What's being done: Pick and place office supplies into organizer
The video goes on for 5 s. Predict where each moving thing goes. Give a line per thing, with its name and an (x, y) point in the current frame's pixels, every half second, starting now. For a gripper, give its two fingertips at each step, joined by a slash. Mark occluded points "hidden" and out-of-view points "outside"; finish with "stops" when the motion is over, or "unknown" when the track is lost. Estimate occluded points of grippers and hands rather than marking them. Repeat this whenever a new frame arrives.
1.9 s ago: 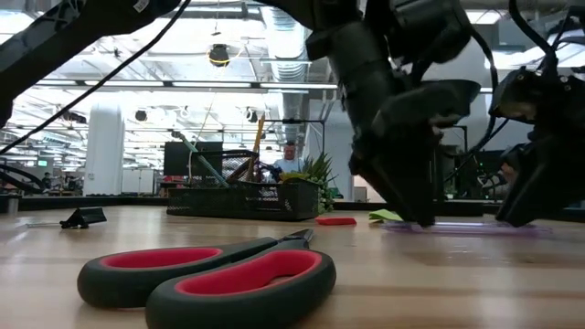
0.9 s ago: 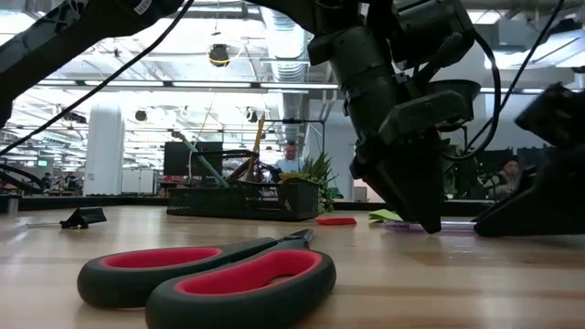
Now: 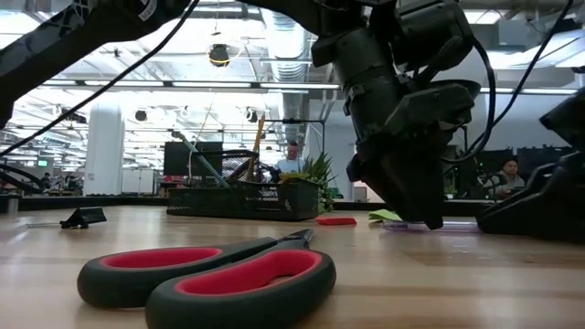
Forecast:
purple pen: (459, 227) (459, 228) (453, 228) (450, 225) (433, 208) (366, 145) (300, 83) (266, 114) (243, 137) (239, 149) (236, 161)
yellow pencil: (254, 157) (254, 157) (254, 157) (254, 157) (254, 157) (254, 157) (254, 157) (254, 157) (252, 158) (248, 159) (241, 161)
robot's left gripper: (419, 227)/(435, 224) (421, 227)/(438, 220) (422, 223)/(439, 217) (441, 164)/(458, 146) (354, 19)/(366, 2) outside outside outside outside stops
robot's right gripper: (503, 251)/(495, 240) (488, 254)/(480, 242) (490, 256)/(482, 247) (489, 256)/(485, 252) (480, 247)/(479, 247) (387, 132)/(387, 136) (317, 76)/(318, 78) (277, 111)/(278, 112) (259, 115)/(260, 115) (263, 135)/(265, 136) (249, 127)/(252, 129)

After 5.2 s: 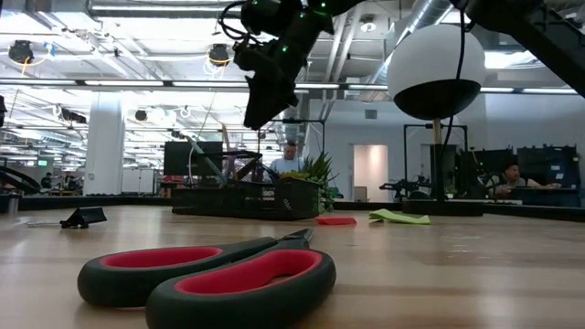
robot's right gripper: (247, 124)/(252, 127) (327, 53)/(326, 64) outside outside outside outside outside outside outside outside (359, 64)/(359, 64)

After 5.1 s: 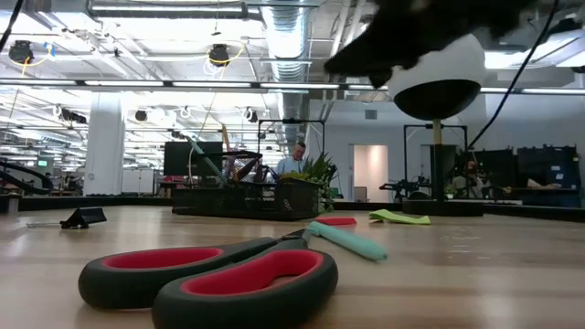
teal pen: (346, 240) (346, 240) (346, 240) (346, 240) (346, 240) (346, 240) (346, 240) (337, 243) (311, 238) (282, 230) (282, 230)
red and black scissors: (218, 278) (218, 278) (218, 278) (218, 278) (218, 278) (218, 278) (218, 278) (219, 279) (186, 279) (144, 279) (144, 279)
robot's left gripper: outside outside (303, 53)/(322, 38) (280, 167)/(298, 159) (308, 207)/(332, 198) (314, 203)/(337, 195) (310, 227)/(334, 221) (312, 232)/(329, 228) (331, 225)/(334, 224) (342, 221)/(342, 221) (331, 224)/(354, 217)
robot's right gripper: (329, 71)/(329, 71) outside outside outside outside outside stops

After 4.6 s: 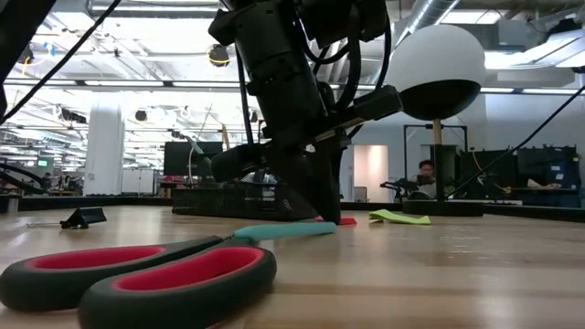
teal pen: (282, 230) (282, 230) (282, 230) (282, 230) (282, 230) (280, 231) (276, 232) (293, 220) (325, 176) (282, 78) (275, 56)
red and black scissors: (144, 279) (144, 279) (144, 279) (144, 279) (144, 279) (139, 279) (133, 279) (136, 278) stops
robot's left gripper: (342, 221)/(342, 221) (330, 224)/(356, 215) (323, 234)/(345, 229) (322, 233)/(340, 229) (310, 221)/(342, 213) (276, 222)/(317, 212) (254, 242)/(292, 237) (239, 283)/(251, 284) (312, 183)/(315, 182) (266, 82)/(267, 82) (260, 60)/(261, 59)

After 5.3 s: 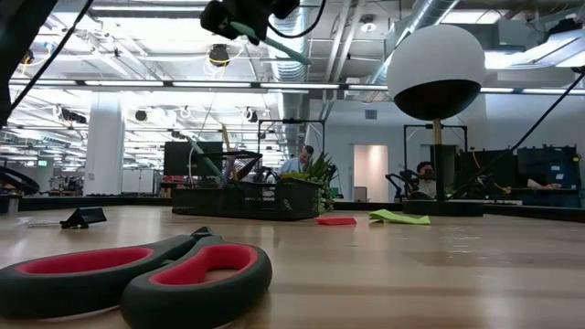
teal pen: (271, 43) (269, 21) (266, 16) (267, 20) (267, 23) (268, 27) (270, 39) (272, 52) (230, 50) (218, 127) (215, 155)
robot's left gripper: (256, 40)/(257, 39) (254, 16)/(255, 15) (255, 15)/(256, 13) (256, 19)/(257, 17) (256, 20)/(257, 18) (256, 19)/(257, 17) (255, 33)/(261, 22) (265, 11)/outside outside outside outside
robot's right gripper: outside outside (279, 28)/(280, 13) (269, 34)/(270, 23) (266, 34)/(266, 29) (266, 35)/(266, 33) (263, 31)/(264, 30) (265, 57)/(266, 57) (217, 42)/(217, 44) (199, 105)/(201, 106) (197, 134)/(203, 137)

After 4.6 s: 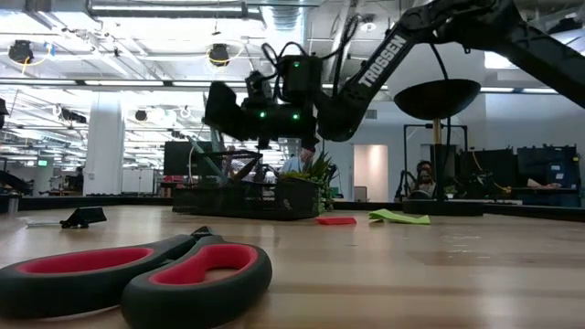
teal pen: (217, 144) (214, 158) (215, 165) stops
red and black scissors: (138, 278) (138, 278) (138, 278) (138, 278) (138, 278) (138, 278) (139, 277) (124, 272) (97, 265) (122, 124) (207, 24)
robot's left gripper: outside outside outside outside (169, 13)/outside (121, 38)/(141, 2) (119, 167)/(145, 135) (46, 249)/(60, 247) outside (93, 128)/(93, 128) (196, 19)/(196, 18)
robot's right gripper: (202, 118)/(203, 119) (197, 134)/(203, 137) (204, 88)/(210, 92) (271, 2)/(269, 10) (416, 19)/(408, 28) (455, 15)/(446, 25) (452, 26)/(444, 34) (480, 41)/(472, 49) (481, 41)/(473, 50) (483, 38)/(474, 46) outside

